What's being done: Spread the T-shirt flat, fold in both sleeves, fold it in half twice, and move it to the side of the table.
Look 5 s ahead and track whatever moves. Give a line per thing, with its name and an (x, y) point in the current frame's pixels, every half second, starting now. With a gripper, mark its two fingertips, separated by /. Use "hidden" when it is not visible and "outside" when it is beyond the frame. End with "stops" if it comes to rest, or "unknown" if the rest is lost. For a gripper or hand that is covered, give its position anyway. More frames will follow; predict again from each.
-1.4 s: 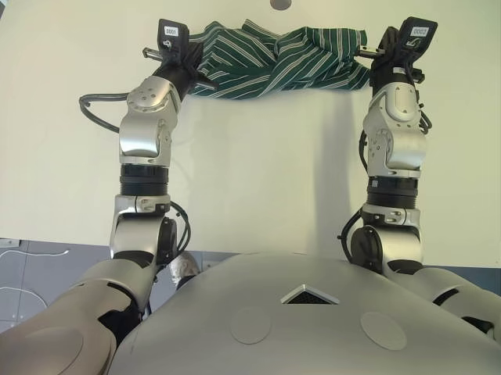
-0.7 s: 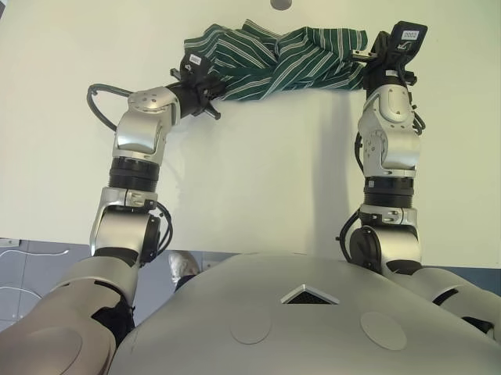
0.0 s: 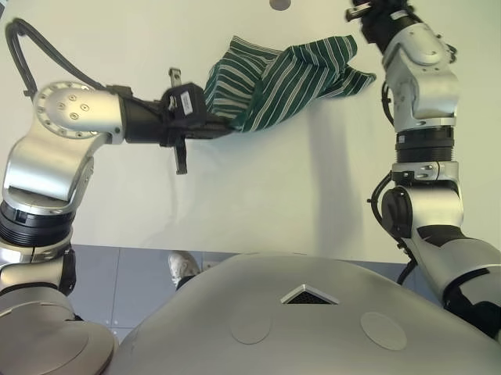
green striped T-shirt: (282, 82) (290, 94) (299, 106) (305, 114) (304, 106) (304, 98) (302, 91) (299, 87) (296, 84) (337, 18) (316, 62)
left gripper: (233, 122)/(233, 129) (230, 122)/(230, 128) (228, 121)/(228, 127) (226, 120)/(226, 125) (226, 112)/(226, 118) (227, 105)/(227, 111) (226, 96)/(226, 101) (219, 77)/(220, 83) (212, 58)/(213, 65) outside (224, 116)/(224, 122)
right gripper: outside outside outside (304, 107)/(305, 100) (310, 96)/(312, 90) (317, 86)/(318, 80) (325, 77)/(325, 70) (335, 70)/(335, 63) (345, 62)/(346, 55) outside (311, 124)/(312, 105)

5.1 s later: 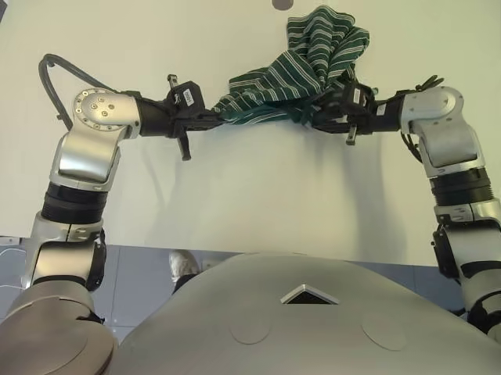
green striped T-shirt: (308, 77) (308, 77) (308, 78) (297, 23) (292, 4) (260, 14) (277, 125) (277, 125) (282, 124) (287, 124) (291, 123)
left gripper: (224, 116)/(224, 122) (223, 107)/(223, 113) (222, 98)/(222, 104) outside outside outside (227, 185)/(226, 191) (219, 61)/(224, 73) (218, 54)/(224, 63) (217, 47)/(224, 54) (216, 40)/(224, 45)
right gripper: (311, 124)/(312, 105) (308, 130)/(310, 116) (305, 135)/(308, 127) outside outside outside (318, 201)/(318, 195) (306, 70)/(311, 55) (318, 60)/(323, 48) (330, 49)/(336, 41) (341, 38)/(348, 34)

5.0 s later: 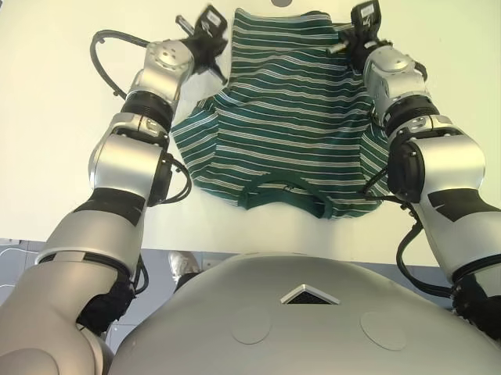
green striped T-shirt: (291, 123) (293, 123) (295, 122) (297, 122) (303, 121) (299, 123) (292, 120) (289, 119) (288, 121) (287, 125) (285, 120)
left gripper: (216, 40)/(224, 45) (218, 65)/(224, 70) (220, 90)/(223, 95) (222, 115)/(223, 120) (261, 149)/(263, 154) (240, 111)/(250, 123) (237, 104)/(247, 117) (210, 122)/(214, 145) (200, 137)/(201, 161) (214, 141)/(213, 155) (226, 138)/(226, 145)
right gripper: (341, 38)/(348, 34) (344, 40)/(350, 36) (347, 42)/(353, 38) (350, 45)/(355, 40) (380, 118)/(397, 109) (387, 166)/(391, 159) (329, 167)/(331, 161) (340, 165)/(343, 152) (359, 165)/(362, 150) (353, 167)/(354, 157) (349, 151)/(349, 144)

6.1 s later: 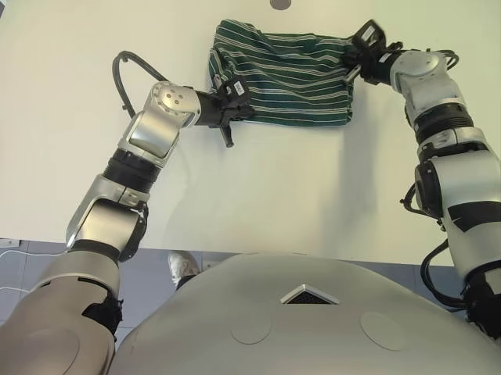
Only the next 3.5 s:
green striped T-shirt: (282, 77) (273, 92) (269, 104) (269, 108) (273, 120) (286, 100) (299, 80) (307, 69)
left gripper: (252, 108)/(255, 114) (219, 107)/(220, 118) (219, 139)/(219, 155) (242, 156)/(240, 170) (227, 165)/(227, 171) (209, 106)/(213, 110) (192, 47)/(198, 49) (181, 12)/(189, 12)
right gripper: (341, 60)/(345, 54) (353, 120)/(353, 107) (357, 150)/(354, 131) (330, 151)/(320, 139) (331, 156)/(332, 143) (320, 124)/(322, 113) (308, 93)/(311, 82) (301, 73)/(305, 64)

